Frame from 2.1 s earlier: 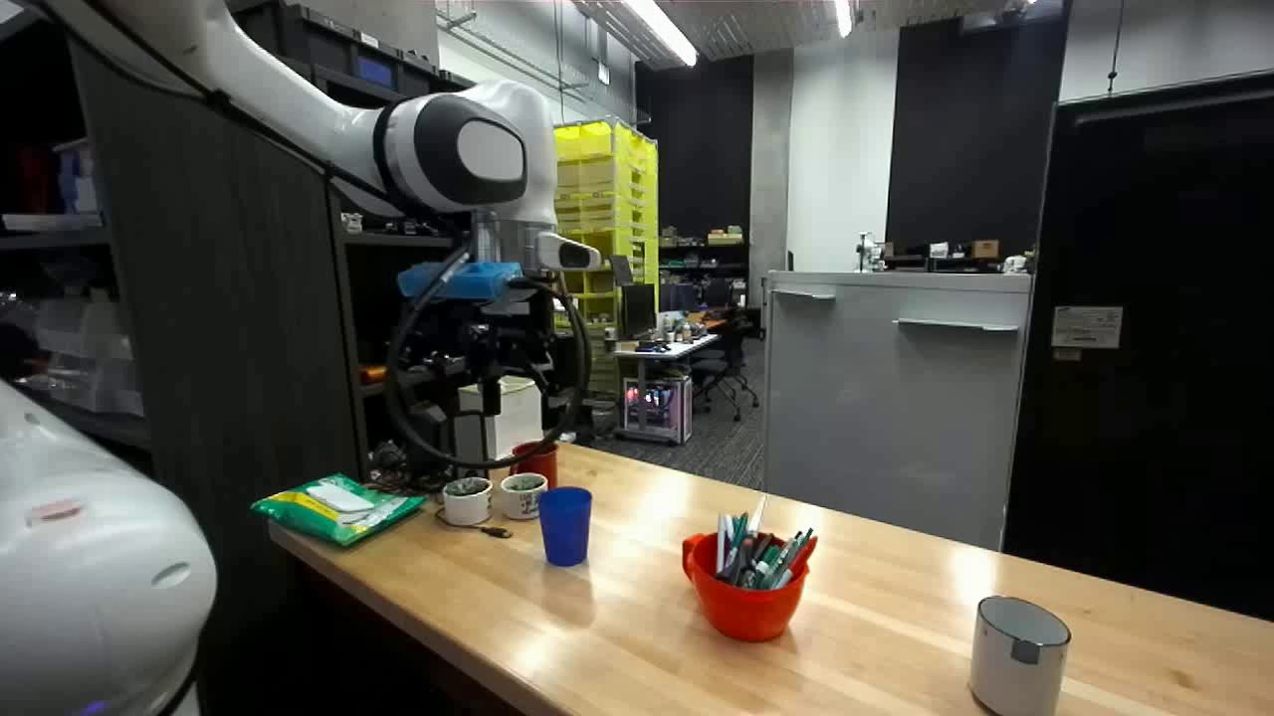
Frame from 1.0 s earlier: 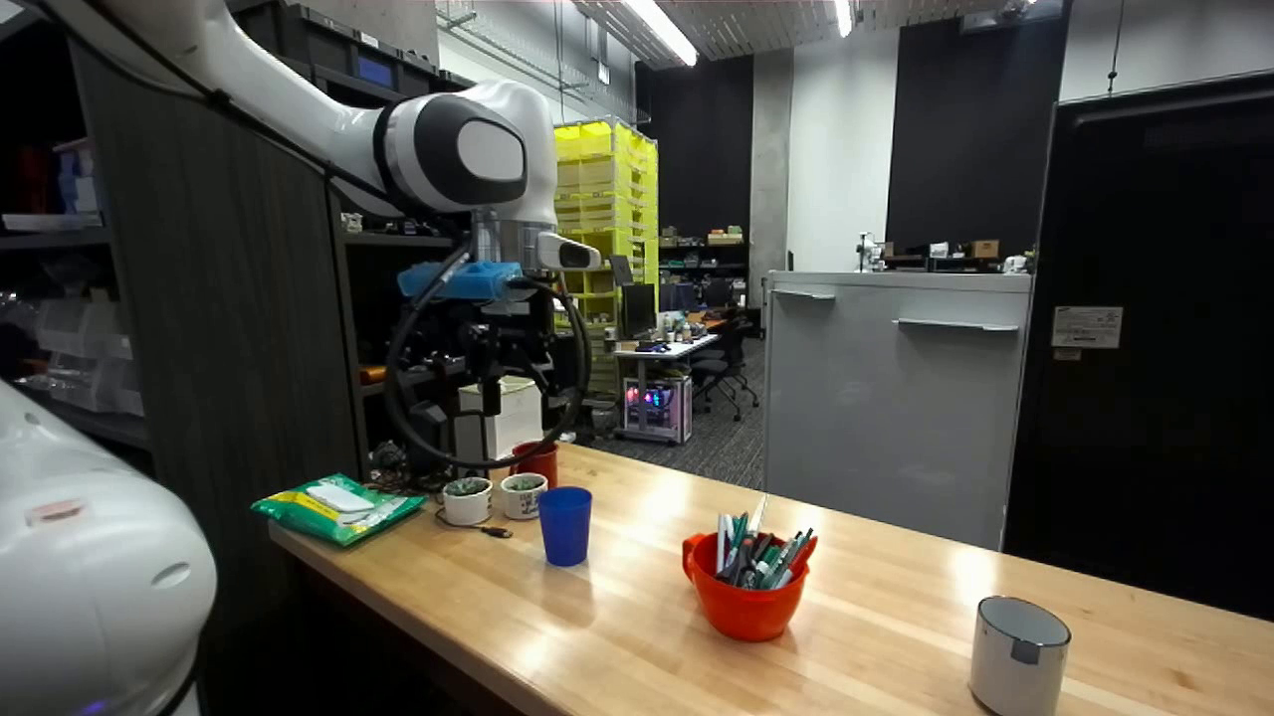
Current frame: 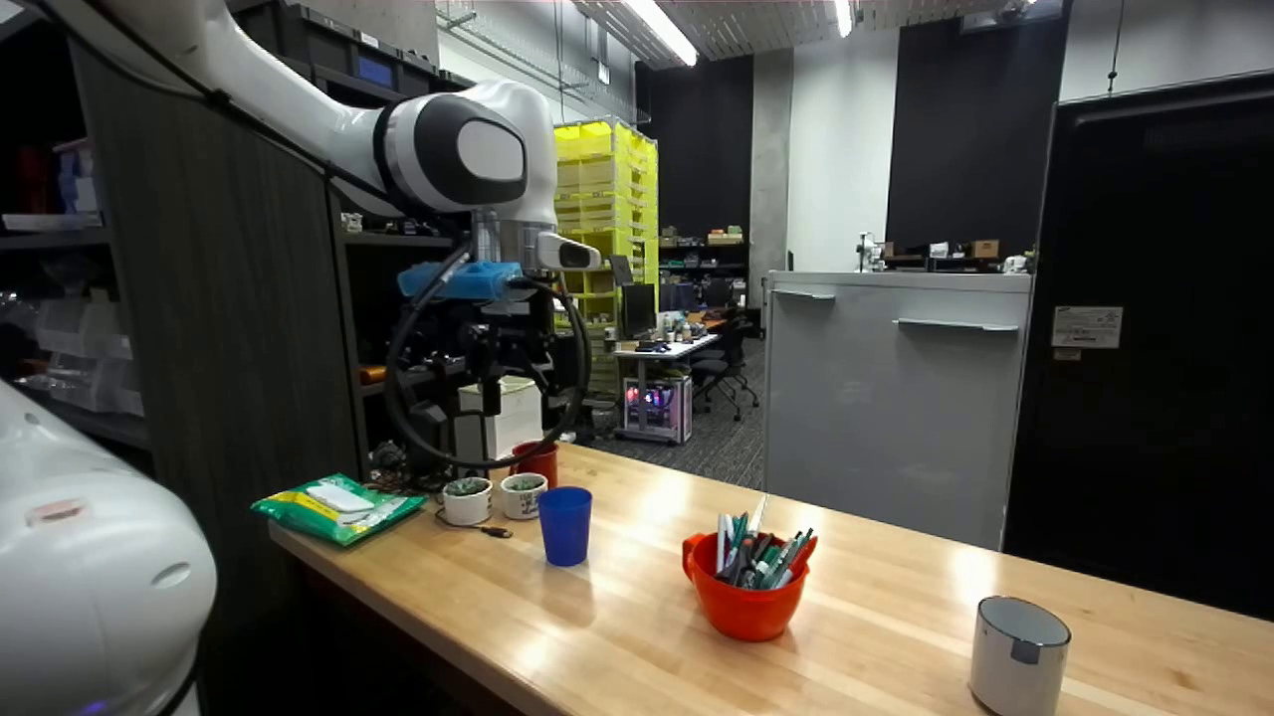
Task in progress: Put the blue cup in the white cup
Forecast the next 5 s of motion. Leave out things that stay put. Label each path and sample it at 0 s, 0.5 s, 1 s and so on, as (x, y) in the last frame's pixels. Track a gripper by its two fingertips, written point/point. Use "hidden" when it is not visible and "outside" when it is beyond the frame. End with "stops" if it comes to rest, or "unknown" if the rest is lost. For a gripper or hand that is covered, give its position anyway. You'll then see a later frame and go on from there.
gripper: (551, 431)/(497, 419) (551, 431)/(497, 419) (551, 431)/(497, 419) (555, 431)/(500, 419) (576, 450)/(524, 438) (583, 474)/(537, 460) (588, 491)/(545, 475) (589, 503)/(549, 486) (594, 519)/(554, 502) (594, 529)/(556, 512) (591, 535)/(573, 526)

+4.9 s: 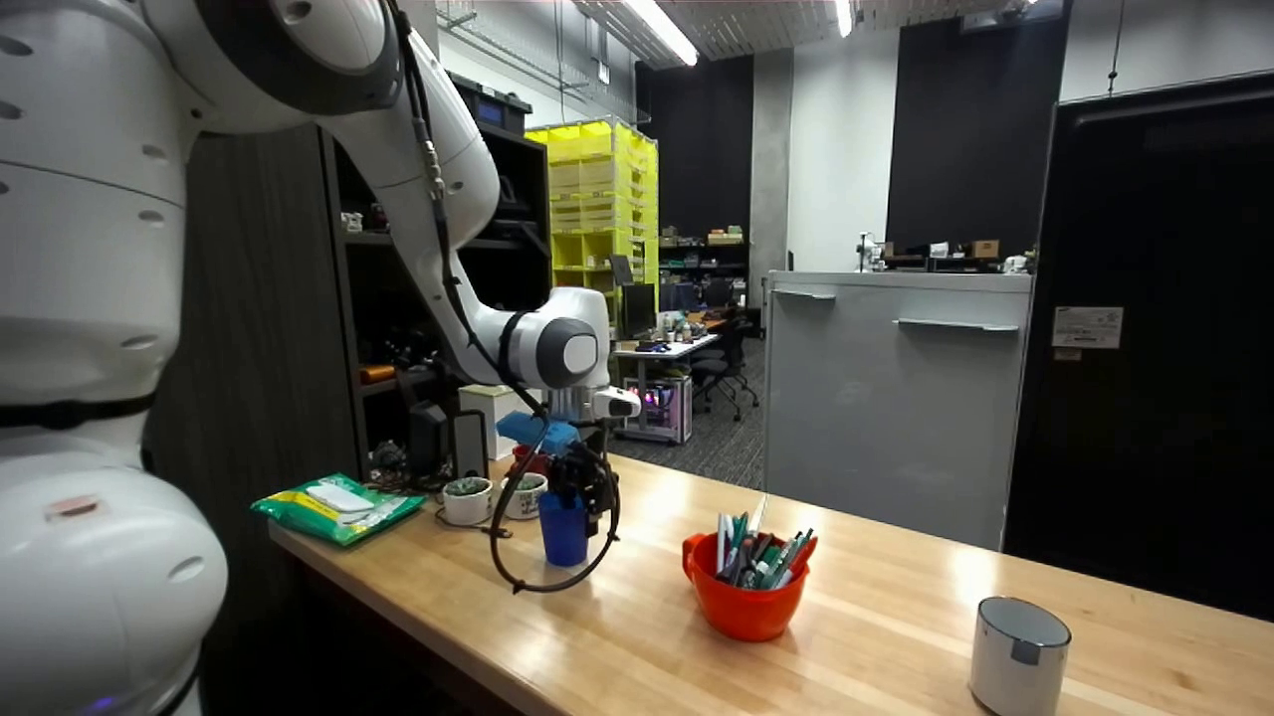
blue plastic cup: (565, 527) (577, 518) (575, 469) (569, 449) (562, 428) (559, 420) (559, 420) (559, 420) (616, 414) (688, 408) (744, 406)
gripper: (592, 536)/(570, 525) (597, 514)/(595, 513) (595, 465)/(593, 464) (579, 411)/(577, 411) (578, 413)/(576, 413) (578, 413)/(576, 413) (578, 413)/(576, 413) (578, 413)/(577, 413) (622, 412)/(620, 412) (707, 401)/(705, 401) (785, 404)/(783, 403)

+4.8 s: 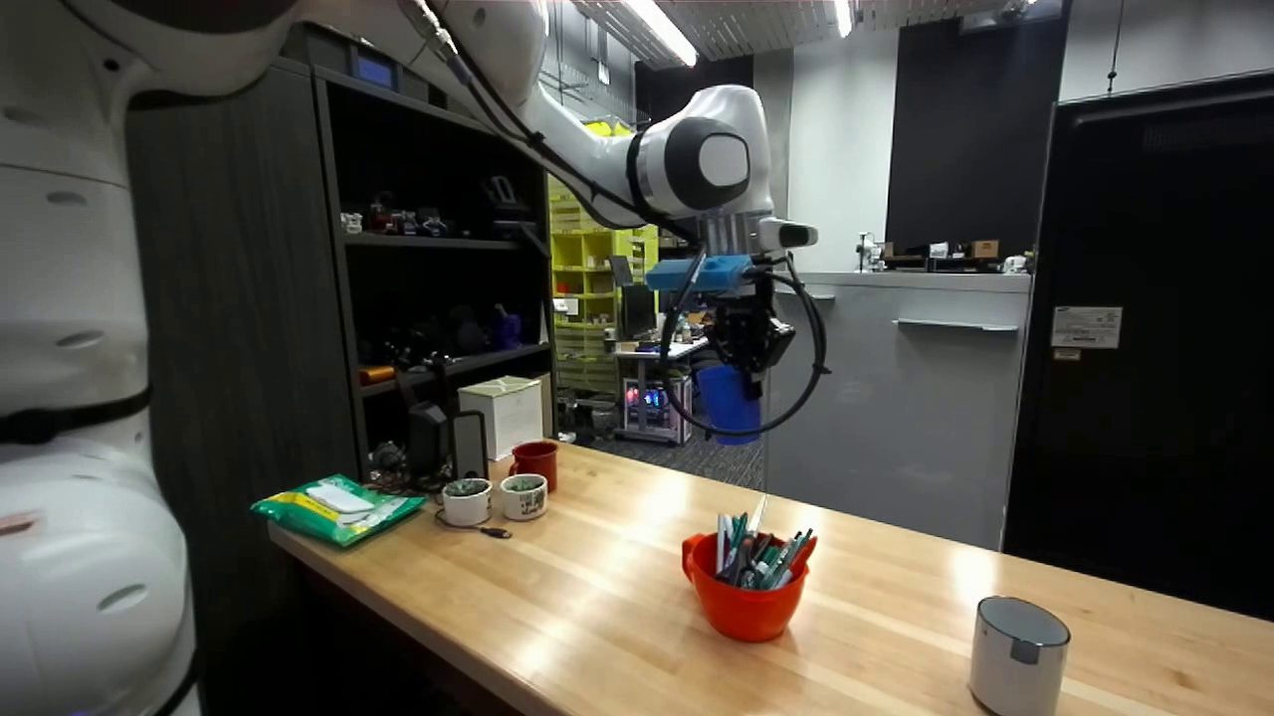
blue plastic cup: (731, 404) (763, 410) (796, 416) (839, 424) (912, 451) (963, 485) (992, 516) (1003, 540) (1010, 555) (1015, 564) (1020, 573)
gripper: (754, 401)/(752, 400) (826, 411)/(823, 411) (830, 412)/(827, 411) (859, 419)/(856, 419) (943, 445)/(941, 444) (1001, 483)/(998, 482) (1022, 516)/(1019, 515) (1038, 541)/(1035, 540) (1036, 558)/(1033, 556) (1047, 567)/(1044, 565) (1050, 581)/(1047, 579)

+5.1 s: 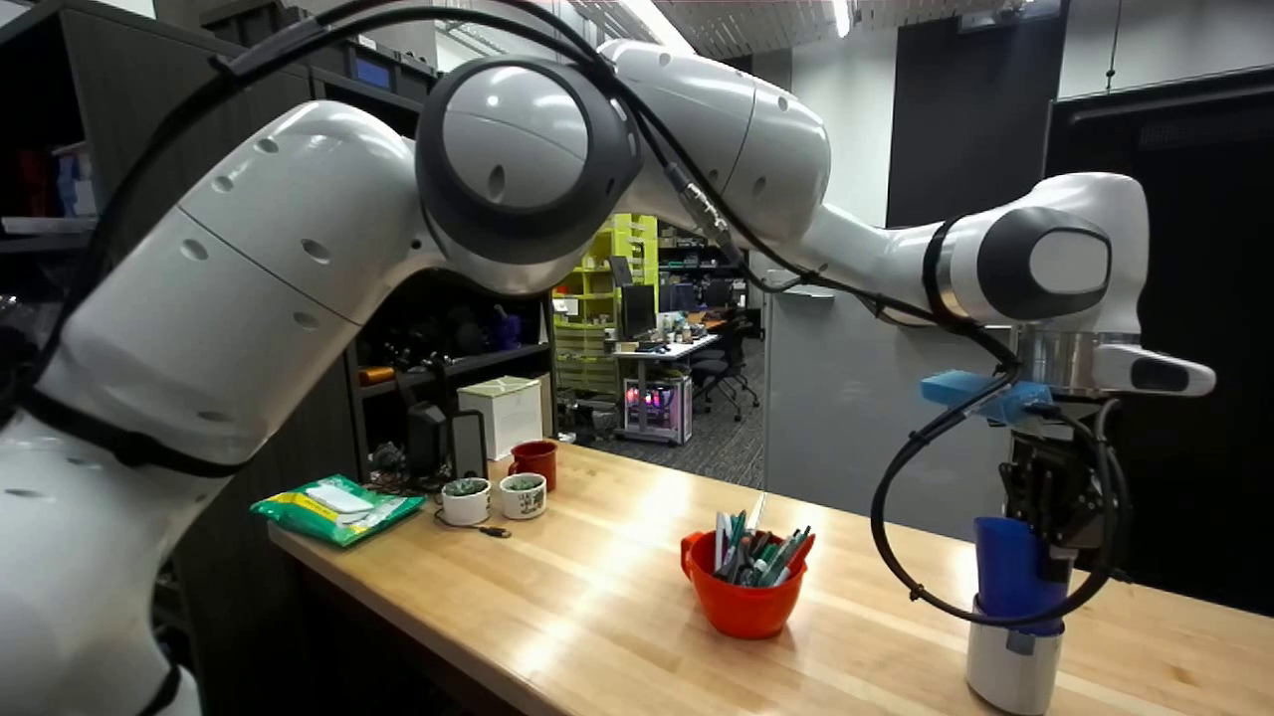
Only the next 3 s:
gripper: (1051, 583)/(1048, 581) (1058, 585)/(1055, 583) (1063, 584)/(1060, 582) (1084, 591)/(1048, 568) (1103, 570)/(1026, 529) (1102, 507)/(1010, 476) (1054, 425)/(954, 408)

